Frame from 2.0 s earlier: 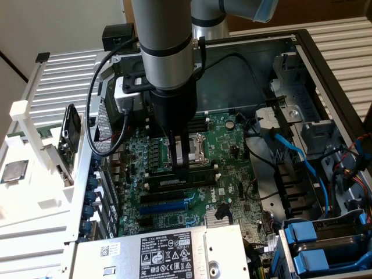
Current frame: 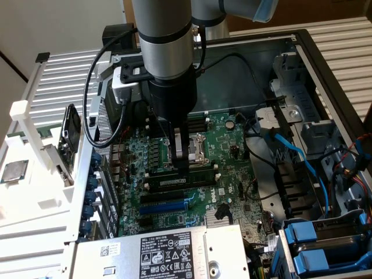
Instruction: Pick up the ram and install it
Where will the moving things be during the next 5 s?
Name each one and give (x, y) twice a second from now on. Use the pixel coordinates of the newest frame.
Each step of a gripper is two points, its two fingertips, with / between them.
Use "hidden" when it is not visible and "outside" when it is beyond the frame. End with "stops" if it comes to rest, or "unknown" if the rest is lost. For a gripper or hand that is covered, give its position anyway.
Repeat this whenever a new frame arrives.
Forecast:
black robot gripper: (183, 177)/(181, 164) (183, 173)/(182, 164) (183, 170)/(182, 165) (183, 168)/(183, 166) (184, 169)/(183, 167) (184, 170)/(184, 168) (185, 171)/(184, 169) stops

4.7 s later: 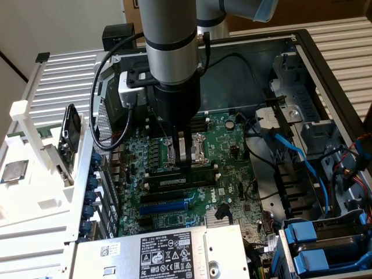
black robot gripper: (186, 173)/(185, 171) (186, 174)/(185, 171) (186, 174)/(185, 172) (186, 174)/(185, 172) (186, 175)/(185, 172) (186, 175)/(185, 173) (186, 174)/(185, 171) (186, 171)/(185, 169) (186, 169)/(185, 166) (185, 166)/(185, 163) (185, 163)/(184, 160)

